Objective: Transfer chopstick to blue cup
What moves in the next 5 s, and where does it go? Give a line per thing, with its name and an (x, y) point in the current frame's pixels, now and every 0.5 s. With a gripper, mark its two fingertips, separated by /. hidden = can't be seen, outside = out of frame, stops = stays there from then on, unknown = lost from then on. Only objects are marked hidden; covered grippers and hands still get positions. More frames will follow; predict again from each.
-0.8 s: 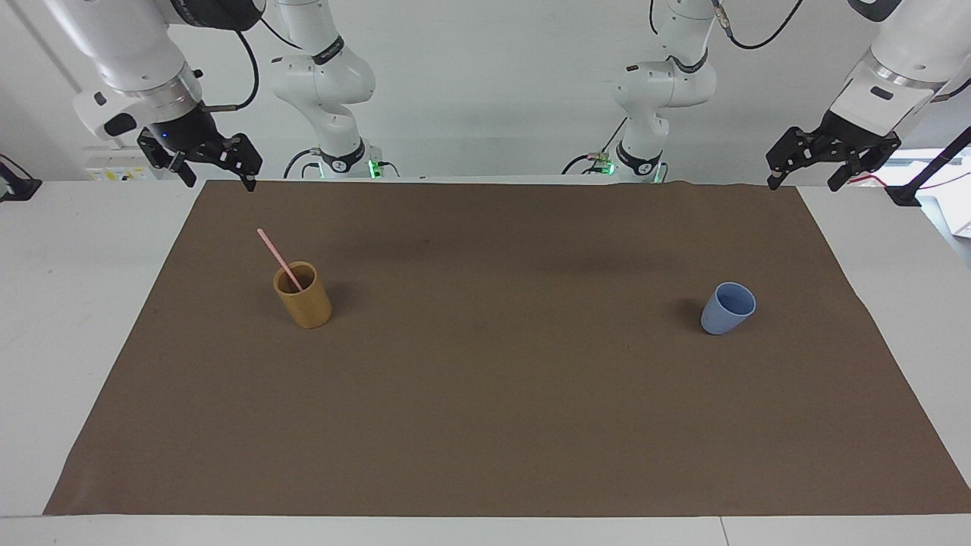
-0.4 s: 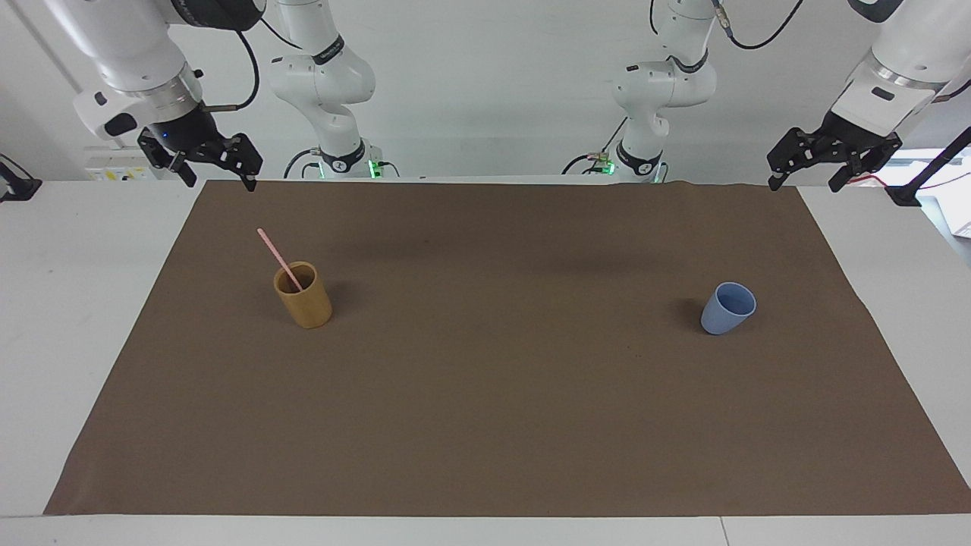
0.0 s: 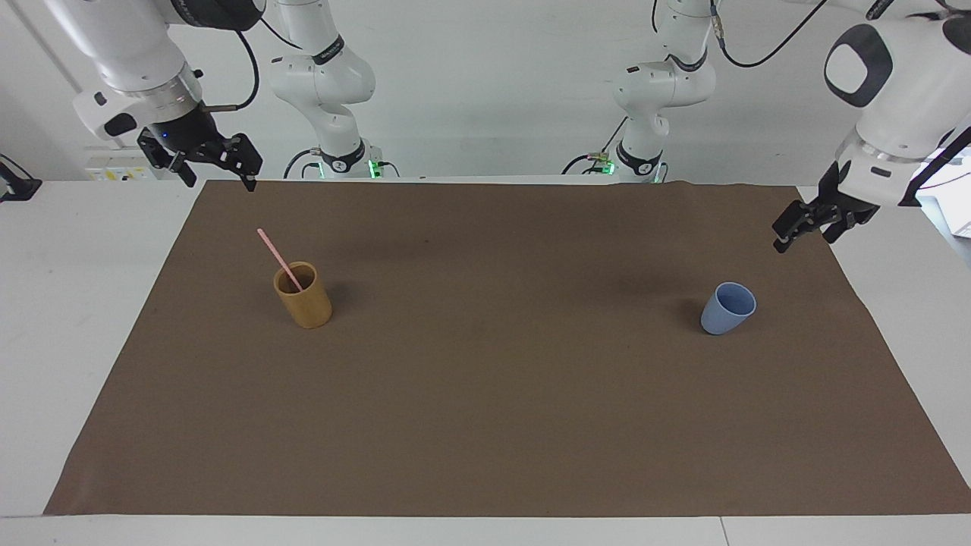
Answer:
blue cup: (728, 308) (728, 308) (729, 308) (670, 315) (571, 303) (549, 299) stops
pink chopstick: (287, 270) (287, 270) (287, 270) (287, 270) (287, 270) (287, 270) (287, 270) (287, 270) (286, 262) (279, 233) (367, 194)
robot's left gripper: (783, 246)/(829, 236) (753, 290)/(790, 279) (742, 301)/(762, 295) (707, 314)/(709, 313) (567, 294)/(571, 292) (550, 297)/(571, 290) (618, 280)/(657, 264) (772, 218)/(821, 209) (762, 223)/(811, 215) stops
robot's right gripper: (195, 184)/(251, 188) (195, 184)/(251, 188) (195, 184)/(251, 188) (195, 184)/(251, 188) (202, 177)/(258, 180) (231, 225)/(280, 205) (250, 260)/(284, 237) (260, 258)/(282, 242) (272, 250)/(275, 248) (252, 201)/(256, 198) (313, 141)/(317, 139)

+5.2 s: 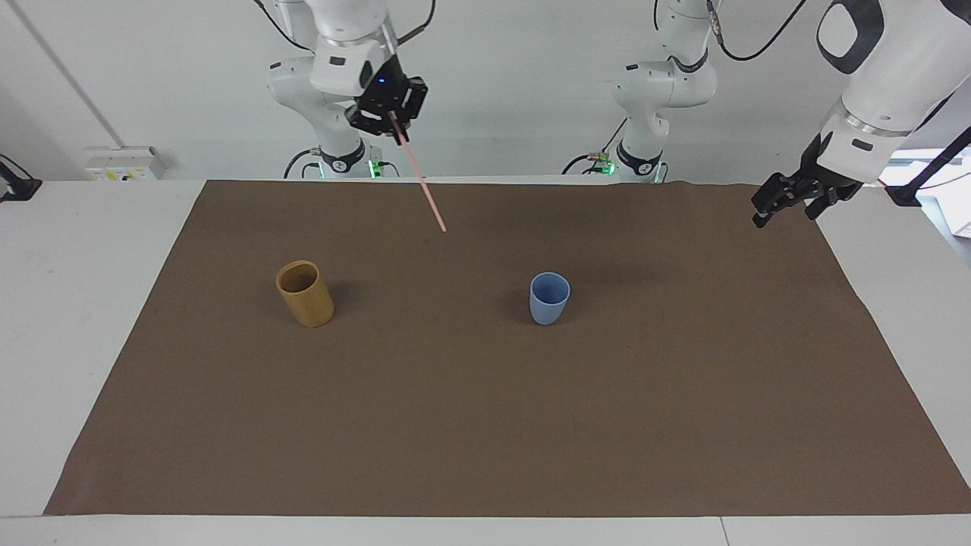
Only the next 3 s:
pink chopstick: (419, 174) (515, 218) (537, 230) (542, 240) (542, 275) stops
robot's right gripper: (414, 145)/(419, 143) (508, 191)/(512, 189) (525, 200)/(529, 199) (527, 210)/(531, 209) (495, 221)/(536, 207) (315, 197)/(374, 192) (183, 189)/(242, 186)

